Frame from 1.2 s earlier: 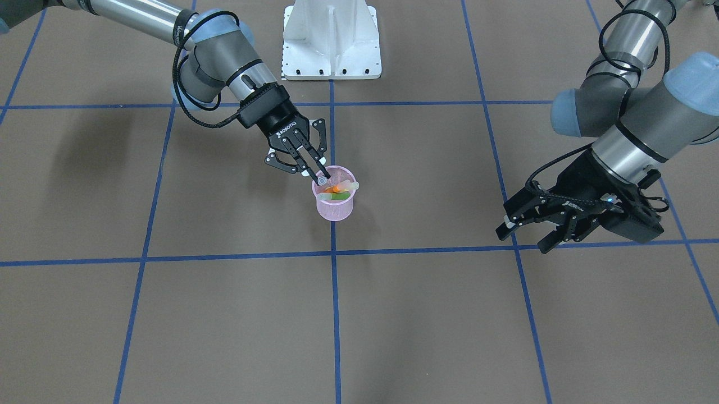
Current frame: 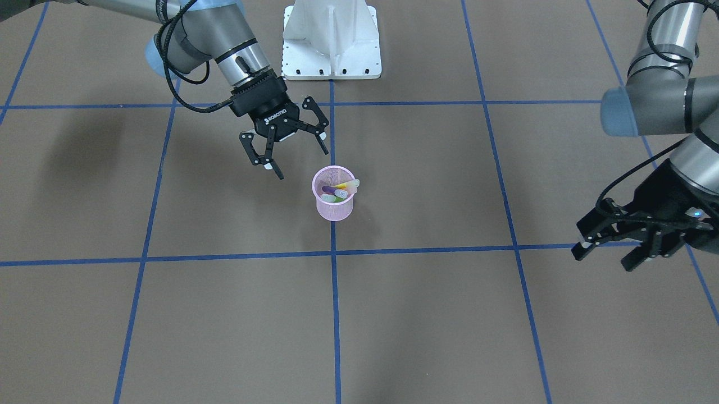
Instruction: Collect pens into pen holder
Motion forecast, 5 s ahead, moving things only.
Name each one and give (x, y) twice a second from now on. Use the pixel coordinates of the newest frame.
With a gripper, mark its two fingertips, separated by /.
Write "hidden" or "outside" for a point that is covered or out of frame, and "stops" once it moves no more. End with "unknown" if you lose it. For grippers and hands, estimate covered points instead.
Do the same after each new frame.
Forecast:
robot's left gripper: (623, 268)/(576, 258) outside/(705, 252) outside outside outside outside outside stops
robot's right gripper: (327, 156)/(286, 179) (255, 176)/(208, 181) (163, 203)/(114, 198) (71, 223)/(19, 215) outside outside outside outside outside outside outside

